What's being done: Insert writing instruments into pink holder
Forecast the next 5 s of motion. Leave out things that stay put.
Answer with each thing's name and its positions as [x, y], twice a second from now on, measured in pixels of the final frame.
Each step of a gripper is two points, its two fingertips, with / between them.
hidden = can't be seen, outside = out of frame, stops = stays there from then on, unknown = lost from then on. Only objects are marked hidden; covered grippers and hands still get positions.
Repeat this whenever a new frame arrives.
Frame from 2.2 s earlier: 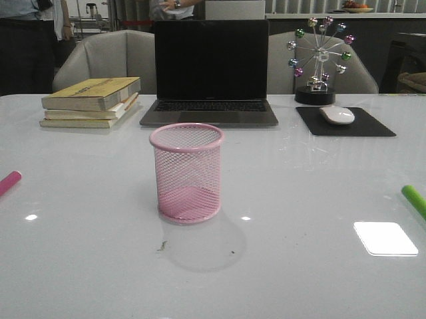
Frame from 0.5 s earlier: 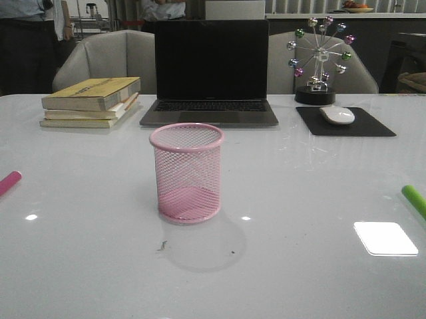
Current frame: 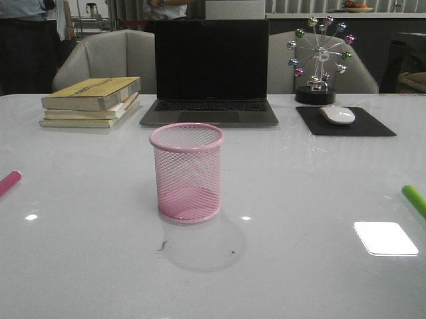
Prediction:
green marker: [417, 203] [417, 203] [417, 203] [417, 203] [417, 203] [418, 203] [420, 200] [411, 165] [349, 83] [227, 61] [200, 116]
robot's right gripper: outside outside outside outside [403, 191]/outside [397, 199]/outside [407, 201]/outside [414, 160]/outside [332, 35]/[355, 35] outside [185, 80]/[204, 78]

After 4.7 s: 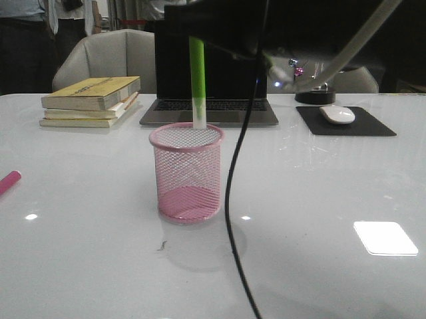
green marker: [198, 72] [201, 144] [189, 158] stops
robot's left gripper: outside outside outside outside outside outside outside outside/[13, 158] outside/[30, 178] [4, 187]/[31, 188] [7, 188]/[27, 188]
robot's right gripper: [190, 25]/[211, 26] [189, 106]/[208, 103] [197, 72]/[228, 69] [381, 6]/[417, 6] outside stops

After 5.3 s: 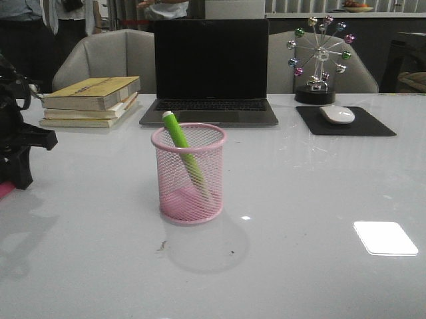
pink marker: [3, 189] [4, 127] [64, 38] [186, 37] [198, 85] [205, 132] [198, 160] stops
robot's left gripper: [10, 188]/[24, 188] [18, 116]/[32, 117] outside outside [216, 71]/[230, 72] [214, 96]/[234, 99] [201, 68]/[231, 71] [94, 16]/[127, 20] outside outside outside

